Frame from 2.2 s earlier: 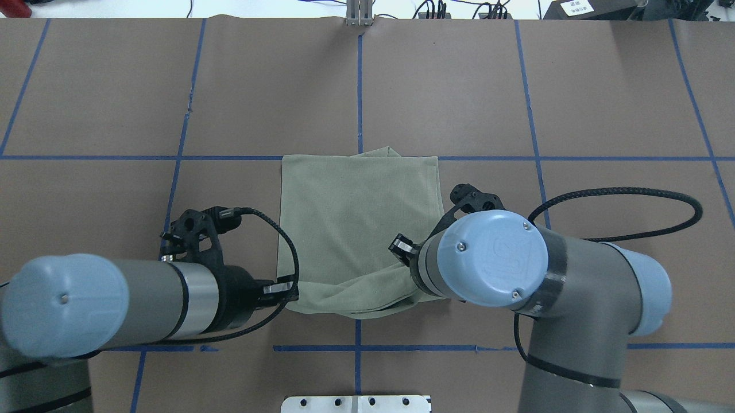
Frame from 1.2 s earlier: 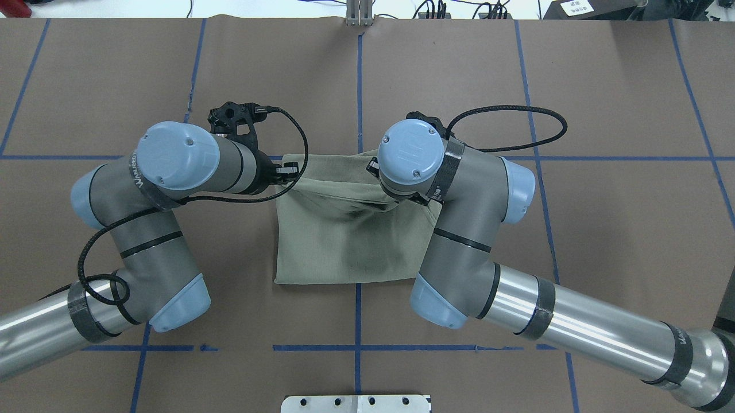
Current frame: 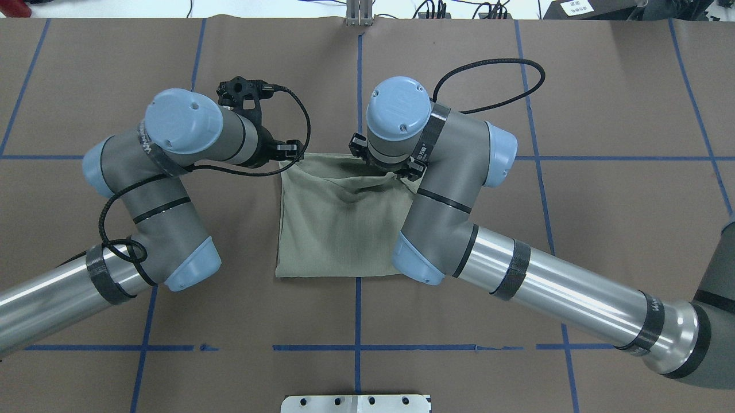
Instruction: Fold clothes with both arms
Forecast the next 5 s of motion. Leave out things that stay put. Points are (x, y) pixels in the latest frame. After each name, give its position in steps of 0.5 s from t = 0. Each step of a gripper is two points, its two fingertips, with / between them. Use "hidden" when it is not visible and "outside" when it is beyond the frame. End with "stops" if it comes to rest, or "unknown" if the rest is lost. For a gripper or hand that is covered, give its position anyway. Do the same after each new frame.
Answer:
robot's left gripper: (269, 157)/(296, 156) (244, 147)/(284, 149) (243, 147)/(283, 149) (244, 146)/(284, 148) (244, 147)/(284, 149) (244, 147)/(284, 149) (245, 147)/(285, 149) (247, 150)/(287, 151) (250, 151)/(290, 153) (251, 156)/(290, 157) (261, 164)/(300, 160)
robot's right gripper: (370, 162)/(397, 174) (350, 192)/(392, 202) (374, 193)/(414, 194) (416, 137)/(455, 135) (402, 109)/(443, 111) (369, 143)/(405, 154) (380, 160)/(403, 168) (393, 156)/(399, 158) (407, 146)/(407, 146) (404, 135)/(418, 138) (410, 102)/(451, 105)

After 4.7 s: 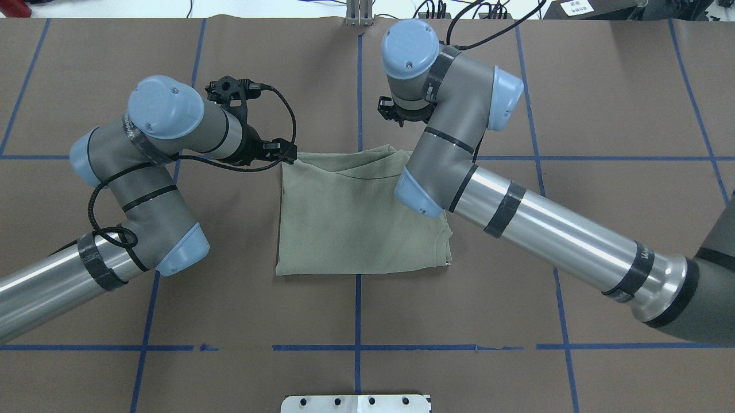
robot's left gripper: (252, 160)/(291, 159) (269, 166)/(307, 161) (286, 175)/(325, 171) (283, 174)/(321, 171) (273, 162)/(312, 161) (233, 111)/(273, 114) (84, 39)/(127, 56) outside outside outside outside
robot's right gripper: (403, 124)/(429, 127) (415, 96)/(457, 99) (418, 95)/(461, 97) (417, 94)/(460, 97) (421, 98)/(463, 100) (454, 91)/(495, 89) (613, 62)/(654, 49) outside outside stops

